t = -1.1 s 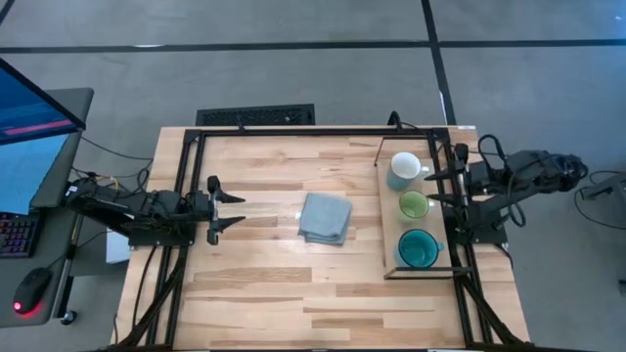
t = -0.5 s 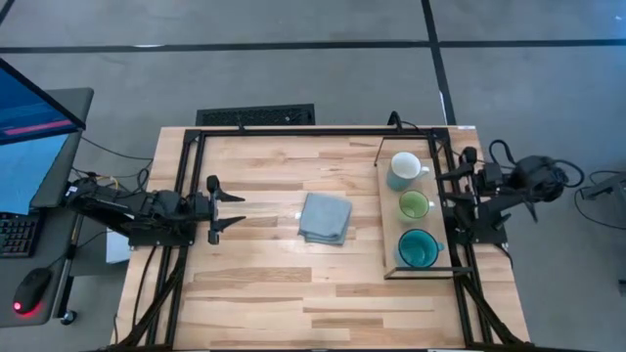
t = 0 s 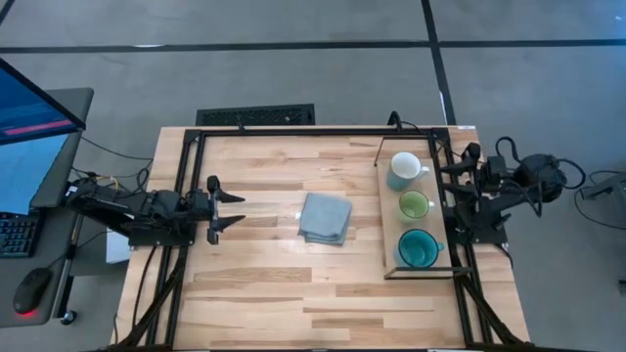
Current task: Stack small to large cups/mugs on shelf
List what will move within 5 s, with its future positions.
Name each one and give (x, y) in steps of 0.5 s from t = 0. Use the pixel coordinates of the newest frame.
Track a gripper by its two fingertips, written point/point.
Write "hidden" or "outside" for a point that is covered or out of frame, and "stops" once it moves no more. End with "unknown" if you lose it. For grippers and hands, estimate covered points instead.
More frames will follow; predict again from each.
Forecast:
robot's left gripper: (246, 200)/(246, 216) (245, 203)/(244, 219) (246, 203)/(245, 219) (246, 202)/(245, 218) (246, 195)/(245, 211) (244, 176)/(246, 191) (241, 169)/(244, 184) (244, 175)/(246, 190) (244, 176)/(246, 190) (246, 179)/(248, 193) (247, 181)/(248, 195)
robot's right gripper: (441, 184)/(439, 170) (421, 194)/(420, 179) (413, 202)/(413, 186) (424, 147)/(435, 137) (420, 150)/(430, 139) (422, 147)/(432, 137) (418, 151)/(428, 141) (410, 157)/(418, 147) (406, 157)/(415, 146) (402, 160)/(411, 150) (400, 164)/(408, 154)

